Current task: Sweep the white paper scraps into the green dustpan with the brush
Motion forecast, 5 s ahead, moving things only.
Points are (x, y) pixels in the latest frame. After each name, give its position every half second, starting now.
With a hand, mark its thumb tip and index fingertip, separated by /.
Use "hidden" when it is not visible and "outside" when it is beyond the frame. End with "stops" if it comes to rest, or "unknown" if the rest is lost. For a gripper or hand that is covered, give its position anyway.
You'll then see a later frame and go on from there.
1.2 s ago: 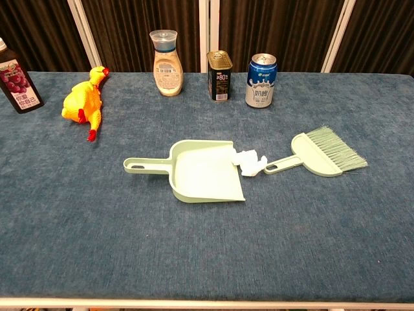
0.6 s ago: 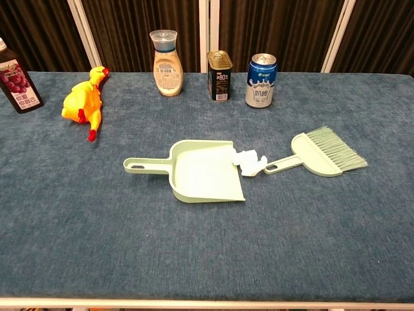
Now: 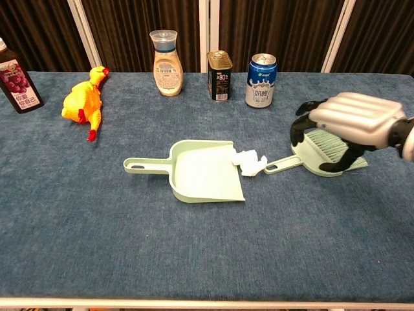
green hand brush: (321, 154) (321, 154) (321, 154) (319, 153) (338, 117) (358, 88) (368, 91) (375, 94) (376, 99) (355, 112) (301, 128)
green dustpan: (195, 170) (195, 170) (195, 170) (195, 170) (195, 170) (195, 170) (195, 170) (196, 170) (193, 169) (181, 169) (172, 169)
left robot hand: outside outside outside outside outside (79, 168)/(99, 141) (123, 176)/(139, 153) (138, 177)/(151, 157) (141, 175)/(152, 157) (128, 173)/(138, 155) (119, 171)/(128, 154)
right robot hand: (322, 167)/(294, 144) (298, 170)/(278, 153) (291, 172)/(275, 159) (289, 170)/(272, 160) (307, 114)/(296, 95) (328, 76)/(329, 62) (339, 79)/(336, 64) (345, 82)/(339, 65) (346, 85)/(340, 68) (330, 92)/(326, 77) (283, 103)/(282, 89)

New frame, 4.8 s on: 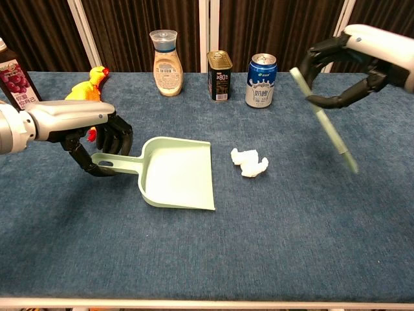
green hand brush: (327, 124) (262, 134) (246, 143) (252, 141) (231, 146) (191, 143) (210, 130) (264, 131) (314, 145) (315, 159) (313, 161)
green dustpan: (168, 172) (179, 166) (180, 167) (177, 187) (177, 177) (181, 175) (182, 176) (181, 179) (181, 181) stops
crumpled white paper: (249, 162) (249, 162) (238, 165) (242, 163) (231, 166) (189, 169) (178, 168) stops
left robot hand: (113, 173)/(125, 154) (127, 169)/(133, 154) (128, 174)/(133, 159) (121, 183)/(131, 165) (124, 177)/(131, 160) (128, 177)/(135, 161) (129, 177)/(137, 161) (120, 167)/(135, 146) (99, 144)/(125, 108) (28, 129)/(51, 85) outside
right robot hand: (308, 98)/(306, 85) (246, 109)/(245, 94) (231, 119)/(230, 108) (237, 117)/(235, 104) (214, 123)/(211, 111) (174, 119)/(172, 105) (193, 107)/(190, 93) (243, 113)/(237, 99) (287, 138)/(275, 124) (316, 149)/(284, 108) outside

